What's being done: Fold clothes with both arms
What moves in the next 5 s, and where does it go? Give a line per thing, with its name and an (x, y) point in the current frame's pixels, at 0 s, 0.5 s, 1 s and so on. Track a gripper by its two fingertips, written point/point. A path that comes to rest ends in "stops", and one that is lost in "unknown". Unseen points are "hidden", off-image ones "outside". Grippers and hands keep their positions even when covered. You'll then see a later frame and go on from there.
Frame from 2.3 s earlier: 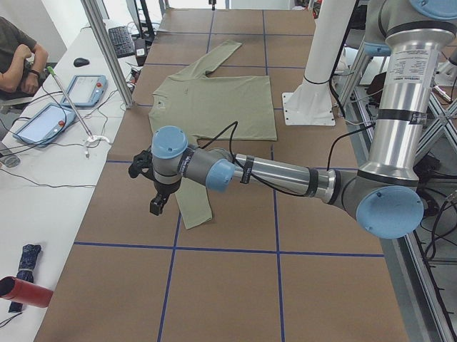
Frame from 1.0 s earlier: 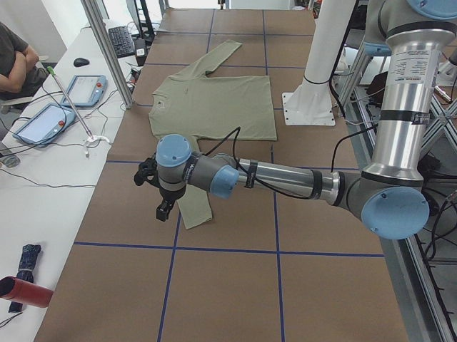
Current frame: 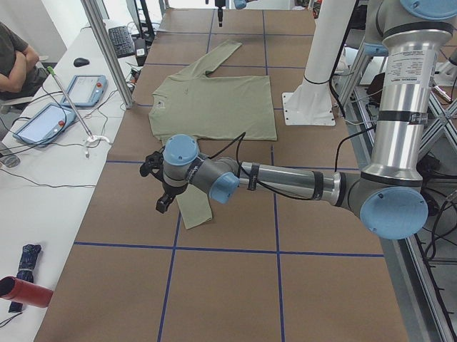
robot's right gripper: (221, 28)/(221, 23) (223, 38)/(225, 34) (227, 41)/(229, 37) (229, 42)/(230, 39) (230, 43)/(230, 41) (229, 42)/(229, 42) (227, 41)/(227, 41) (219, 47)/(219, 47) (201, 65)/(201, 65) (185, 89)/(185, 89) (186, 108)/(187, 108)

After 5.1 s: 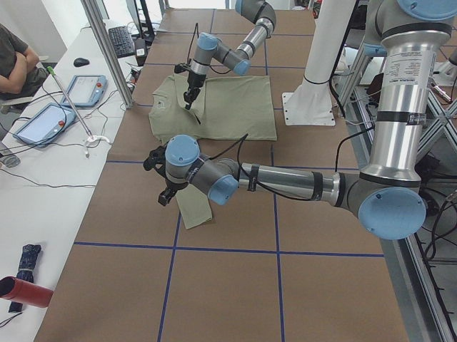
robot's left gripper: (167, 201)/(183, 182) (168, 200)/(184, 182) (171, 199)/(186, 181) (176, 202)/(186, 183) (179, 224)/(187, 205) (181, 234)/(188, 217) (186, 233)/(191, 218) (190, 231)/(195, 216) (191, 230)/(196, 216) (191, 226)/(194, 217) (194, 210)/(194, 209)
robot's right gripper: (187, 109)/(187, 109) (188, 115)/(188, 115) (184, 118)/(185, 117) (180, 116)/(187, 113) (178, 98)/(188, 95) (185, 76)/(194, 75) (190, 68)/(198, 66) stops

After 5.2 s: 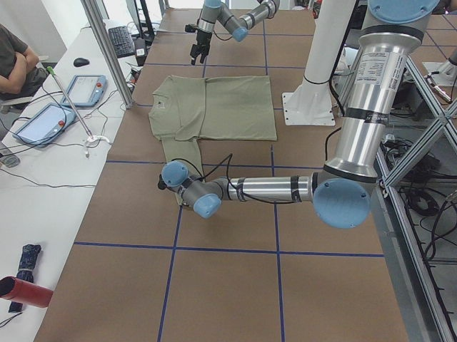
olive green long-sleeve shirt: (205, 120) (206, 116) (208, 112) (210, 108) stops
robot's left gripper: (195, 195)/(196, 194) (192, 140)/(192, 140) (192, 85)/(192, 84) (191, 70)/(191, 69) (193, 72)/(193, 71) (196, 73)/(196, 67) (206, 74)/(205, 62) (220, 83)/(219, 71) (228, 96)/(227, 84) (231, 104)/(230, 91) (233, 107)/(231, 94)
robot's right gripper: (193, 66)/(201, 64) (198, 49)/(205, 47) (205, 33)/(209, 29) (208, 26)/(211, 22) (210, 26)/(212, 22) (210, 26)/(213, 22) (211, 31)/(215, 28) (225, 51)/(230, 49) (244, 65)/(250, 62) (263, 74)/(268, 70) (266, 77)/(271, 72)

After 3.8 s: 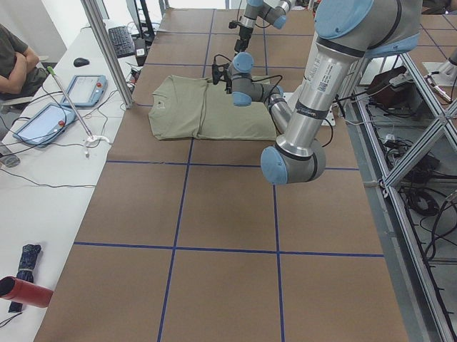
robot's left gripper: (226, 90)/(225, 78) (230, 102)/(229, 89) (232, 106)/(231, 93) (233, 108)/(231, 94) (233, 108)/(231, 94) (233, 110)/(232, 97) (237, 116)/(234, 103) (255, 124)/(249, 112) (271, 136)/(264, 126) (278, 139)/(271, 130) (277, 142)/(272, 135)
robot's right gripper: (235, 58)/(241, 56) (255, 70)/(261, 67) (266, 75)/(270, 71) (266, 78)/(270, 73) (266, 79)/(270, 75) (268, 78)/(268, 78) (267, 75)/(268, 75) stops

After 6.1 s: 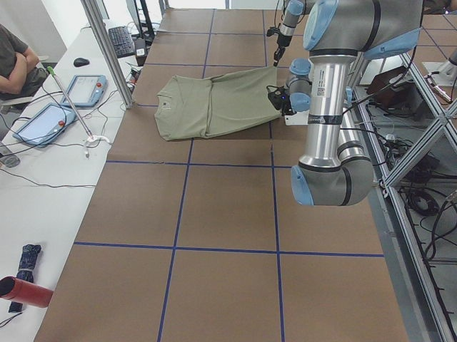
olive green long-sleeve shirt: (216, 103) (209, 105) (202, 106) (196, 107) (190, 108) stops
robot's left gripper: (282, 116)/(282, 116) (266, 99)/(266, 99) (221, 103)/(221, 103) (186, 115)/(186, 114) (170, 129)/(170, 129) (163, 134)/(163, 133) (163, 134)/(163, 132) (163, 135)/(163, 132) (163, 135)/(163, 129) stops
robot's right gripper: (274, 67)/(275, 67) (264, 56)/(264, 56) (229, 60)/(230, 60) (200, 63)/(200, 63) (182, 71)/(183, 71) (176, 73)/(176, 73) (174, 73)/(175, 73) (173, 73)/(174, 73) (181, 72)/(188, 69) (206, 71)/(213, 68) (213, 76)/(220, 73)

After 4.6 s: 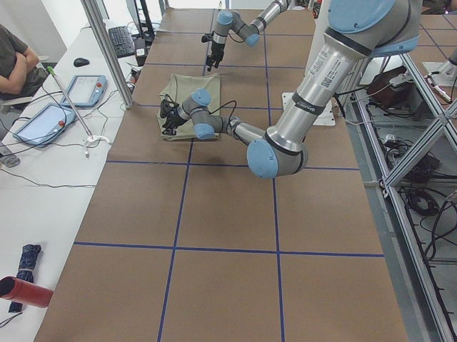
olive green long-sleeve shirt: (189, 108) (189, 108) (190, 107) (197, 104) (216, 97) (235, 90) (245, 86) (248, 86) stops
robot's left gripper: (163, 134)/(164, 128) (163, 134)/(164, 128) (164, 135)/(164, 129) (164, 135)/(164, 129) (164, 131)/(165, 124) (172, 125)/(173, 118) (176, 118)/(177, 111) (188, 113)/(188, 105) (220, 116)/(218, 107) (239, 119)/(236, 109) (240, 120)/(238, 111)
robot's right gripper: (209, 72)/(216, 69) (214, 78)/(220, 74) (217, 77)/(218, 77) (223, 71)/(223, 71) (249, 58)/(250, 58) (275, 61)/(276, 61) (294, 64)/(295, 63) (292, 66)/(296, 59) (259, 58)/(266, 54) (241, 57)/(249, 54) (239, 58)/(248, 55)

